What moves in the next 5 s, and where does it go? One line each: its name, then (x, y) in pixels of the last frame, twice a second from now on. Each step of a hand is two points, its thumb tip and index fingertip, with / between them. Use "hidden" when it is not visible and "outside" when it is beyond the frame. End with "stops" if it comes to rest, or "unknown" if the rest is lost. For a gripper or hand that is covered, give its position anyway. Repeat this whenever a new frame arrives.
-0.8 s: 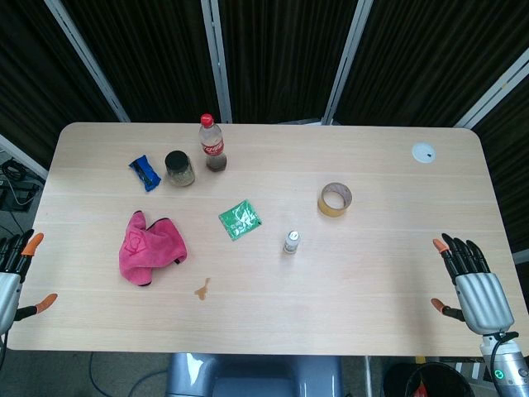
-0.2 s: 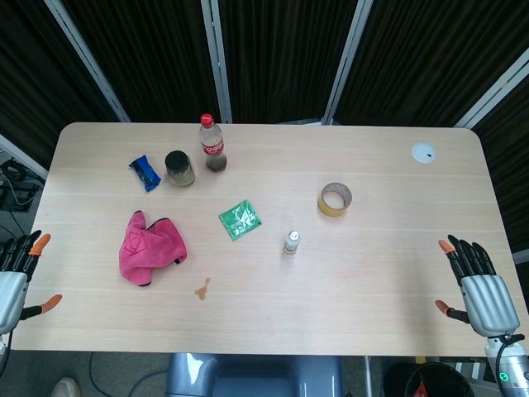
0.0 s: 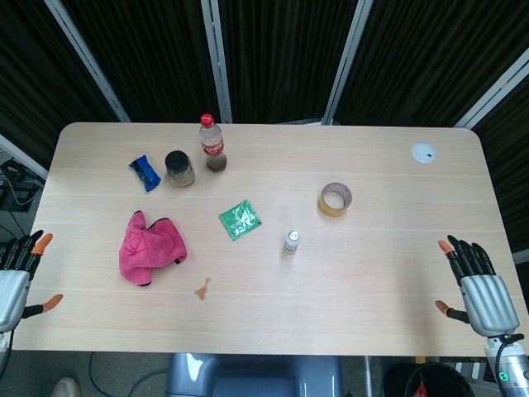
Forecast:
pink cloth: (150, 249) (150, 249) (150, 249) (151, 249) (153, 250) (154, 251) (154, 251) (158, 251) (175, 258) (203, 274) (209, 285)
left robot hand: (62, 295)/(51, 234) (73, 282)/(69, 222) (104, 271)/(105, 214) (128, 267)/(132, 212) (137, 274)/(141, 218) (138, 276)/(143, 221) (140, 272)/(143, 227) (147, 267)/(149, 236) (166, 270)/(170, 242) (195, 289)/(201, 262) (199, 302)/(208, 275)

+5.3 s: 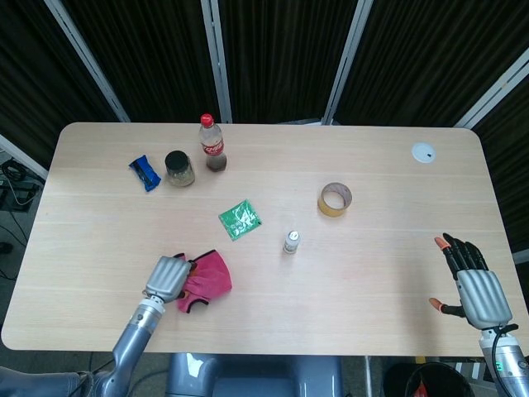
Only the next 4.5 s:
pink cloth: (201, 280) (168, 255) (188, 265) (217, 282) (194, 260) (161, 235) (151, 231) (145, 237) (136, 253) (135, 256)
left robot hand: (187, 294)/(194, 266) (150, 265)/(155, 241) (183, 283)/(189, 257) (211, 301)/(220, 276) (182, 265)/(188, 244) (147, 238)/(149, 214) (134, 235)/(137, 206) (121, 238)/(124, 195) (97, 247)/(91, 192) (71, 270)/(57, 211)

